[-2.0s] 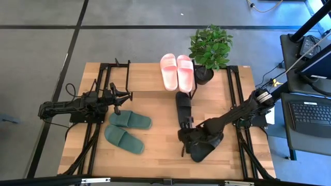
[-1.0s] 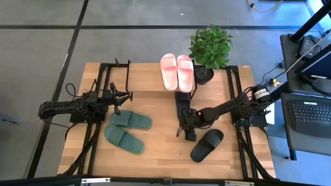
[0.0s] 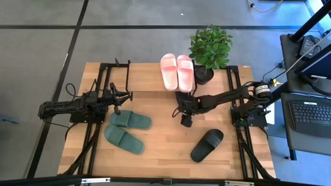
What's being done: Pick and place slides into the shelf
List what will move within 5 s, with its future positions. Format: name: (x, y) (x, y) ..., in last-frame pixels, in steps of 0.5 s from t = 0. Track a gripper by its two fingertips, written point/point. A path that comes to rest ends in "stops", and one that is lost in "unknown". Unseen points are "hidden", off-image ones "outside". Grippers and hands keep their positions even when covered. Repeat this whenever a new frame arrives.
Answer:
black slide: (207, 146) (207, 146) (207, 146) (207, 146) (207, 146) (206, 146) (205, 146) (204, 144) (192, 132) (177, 118) (168, 110)
robot's right gripper: (182, 116)/(184, 110) (189, 134)/(193, 130) (200, 141)/(205, 135) (206, 150)/(212, 145) (211, 143)/(217, 138) (208, 146)/(215, 140) (209, 145)/(214, 141) (212, 139)/(212, 139) (188, 119)/(188, 119) (170, 103)/(170, 103) (169, 101)/(169, 101)

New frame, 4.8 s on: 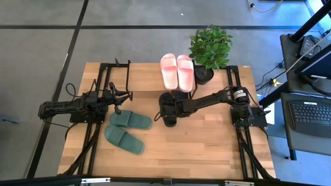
black slide: (168, 110) (168, 110) (168, 110) (168, 110) (168, 110) (167, 102) (165, 95) (165, 92) stops
robot's right gripper: (169, 101)/(169, 101) (169, 102)/(169, 101) (168, 104)/(170, 100) (167, 111)/(169, 103) (171, 140)/(170, 132) (169, 135)/(169, 127) (165, 124)/(165, 116) (165, 118)/(166, 111) (174, 120)/(176, 111) (184, 116)/(185, 107) (197, 115)/(197, 107)

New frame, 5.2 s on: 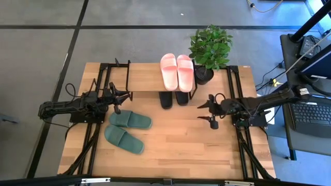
robot's left gripper: (130, 92)/(130, 94) (130, 94)/(131, 96) (130, 92)/(130, 96) (129, 94)/(129, 101) (136, 99)/(137, 106) (133, 107)/(137, 112) (127, 117)/(132, 121) (126, 116)/(132, 120) (127, 115)/(132, 119) (125, 115)/(129, 118) (126, 116)/(126, 116)

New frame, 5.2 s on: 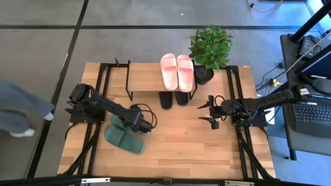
green slide: (129, 124) (142, 125) (150, 117) (153, 110) (154, 106) (154, 103) (155, 103) (155, 103) (155, 103) (155, 103) (154, 99)
robot's left gripper: (125, 117)/(125, 117) (143, 115)/(143, 115) (151, 108)/(151, 108) (152, 101)/(152, 101) (154, 97)/(154, 97) (156, 95)/(156, 95) (156, 94)/(156, 96) (153, 92)/(153, 97) (151, 100)/(152, 106) (164, 127)/(163, 134) (158, 121)/(158, 127)

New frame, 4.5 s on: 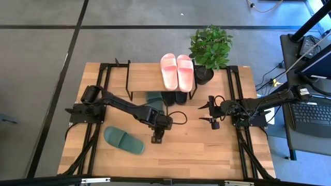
green slide: (155, 103) (154, 99) (154, 92) stops
robot's left gripper: (164, 127)/(163, 134) (158, 121)/(158, 127) (158, 110)/(158, 116) (156, 114)/(156, 120) (139, 114)/(141, 120) (123, 126)/(128, 131) (117, 134)/(122, 138) (118, 132)/(123, 136) (115, 132)/(120, 136) (118, 130)/(123, 134) (118, 133)/(120, 135)

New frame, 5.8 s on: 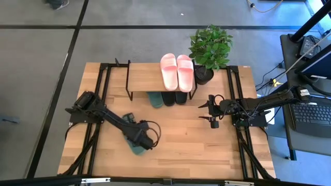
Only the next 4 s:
green slide: (133, 135) (136, 126) (139, 117) (142, 109) (142, 104) (142, 99) stops
robot's left gripper: (133, 127)/(133, 127) (144, 115)/(144, 115) (145, 106)/(145, 106) (143, 99)/(143, 99) (142, 94)/(142, 94) (143, 90)/(143, 90) (143, 88)/(143, 88) (143, 88)/(143, 90) (140, 90)/(140, 92)

